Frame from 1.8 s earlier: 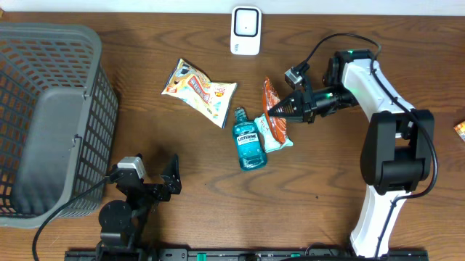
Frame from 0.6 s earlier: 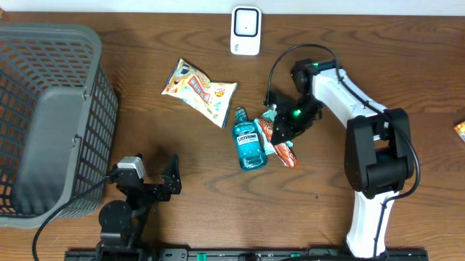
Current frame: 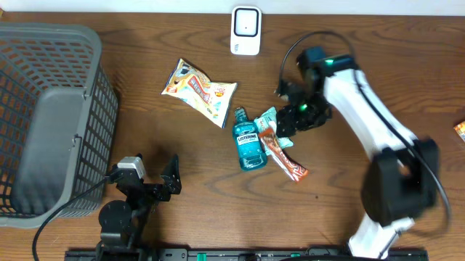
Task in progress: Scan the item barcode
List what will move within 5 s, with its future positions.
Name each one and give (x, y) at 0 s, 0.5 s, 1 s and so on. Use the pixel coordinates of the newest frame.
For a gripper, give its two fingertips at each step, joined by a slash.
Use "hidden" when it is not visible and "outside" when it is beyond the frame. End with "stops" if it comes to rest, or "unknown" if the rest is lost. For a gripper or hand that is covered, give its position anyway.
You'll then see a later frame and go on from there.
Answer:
red candy bar: (283, 153) (293, 168) hidden hidden (285, 165) (285, 184) (262, 186) (247, 170) (242, 151) (236, 132) (231, 114)
right gripper: (277, 133)/(285, 136) (267, 168)/(285, 156) (272, 192)/(294, 163) (273, 195)/(292, 160) (274, 198)/(290, 157) (267, 190)/(276, 170) (243, 178)/(248, 180) (234, 159)/(237, 162) (232, 146)/(235, 147) (229, 133)/(234, 133) (227, 120)/(232, 118)

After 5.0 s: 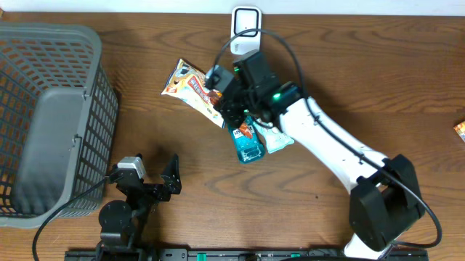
red candy bar: (231, 114) hidden hidden hidden (246, 17) hidden hidden hidden (447, 107) stops
right gripper: (227, 120)/(232, 118) (222, 81)/(228, 78) (217, 40)/(223, 36) (223, 32)/(230, 28) (244, 28)/(252, 24) (326, 38)/(333, 34) (407, 47)/(414, 44) (426, 63)/(438, 66) (394, 75)/(407, 83) (283, 81)/(296, 90) (209, 91)/(224, 94)

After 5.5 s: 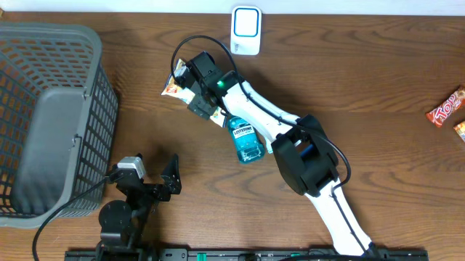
yellow and white snack bag: (200, 91) (203, 97) (218, 96) (249, 88) (267, 91) (279, 92) (290, 93) (292, 73) (257, 26) (243, 12) (243, 20)
right gripper: (192, 109)/(211, 93) (203, 109)/(211, 102) (223, 103)/(228, 103) (261, 76)/(265, 83) (271, 80)/(276, 85) (282, 84)/(287, 88) (292, 87)/(298, 90) (291, 71)/(298, 74) (254, 28)/(262, 27) (240, 14)/(247, 12) (240, 20)/(247, 17)

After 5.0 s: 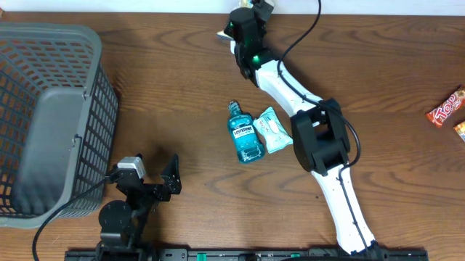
red candy bar: (447, 107) (447, 107) (448, 108) (451, 113) (453, 118) stops
yellow and white snack bag: (243, 20) (358, 12) (430, 51) (439, 82) (440, 88) stops
right gripper: (240, 20)/(247, 17) (340, 22)/(347, 18) (413, 42)/(421, 40) (426, 50)/(440, 61) (394, 22)/(414, 33) (270, 97)/(309, 96) (251, 136)/(276, 138) (255, 148)/(276, 130) (260, 161)/(277, 122) (259, 169)/(284, 125) (262, 154)/(275, 127)

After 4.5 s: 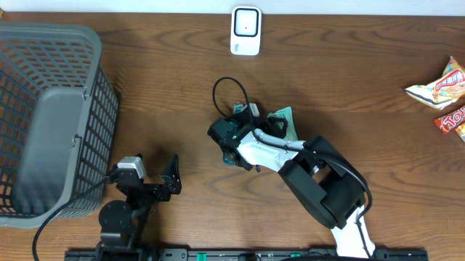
pale teal wipes pack: (282, 128) (281, 128) (263, 136) (246, 143) (243, 139) (239, 111) hidden hidden hidden hidden (352, 74)
right gripper: (259, 169)/(284, 125) (262, 154)/(275, 127) (253, 147)/(260, 135) (243, 139)/(246, 142) (240, 132)/(243, 135) (236, 110)/(238, 112) (232, 85)/(236, 85) (229, 58)/(234, 56) (229, 41)/(235, 38) (254, 41)/(260, 38) (311, 55)/(319, 55)

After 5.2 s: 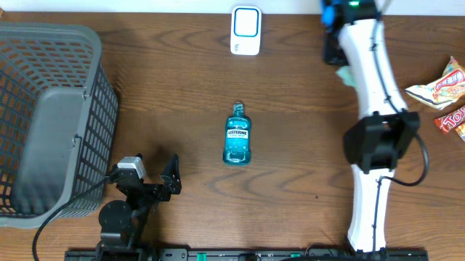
pale teal wipes pack: (352, 74) (429, 105) (445, 132) (445, 145) stops
blue Listerine mouthwash bottle: (237, 135) (237, 135) (237, 135) (237, 135) (237, 135) (237, 135) (237, 135) (239, 135) (242, 128) (240, 115) (240, 109)
right gripper: (334, 61)/(343, 62) (416, 80)/(424, 83) (421, 94)/(440, 103) (381, 35)/(404, 47) (244, 97)/(285, 96) (221, 114)/(259, 110) (224, 114)/(253, 111) (227, 112)/(247, 110) (230, 105)/(243, 103) (229, 92)/(243, 90) (230, 87)/(244, 86)

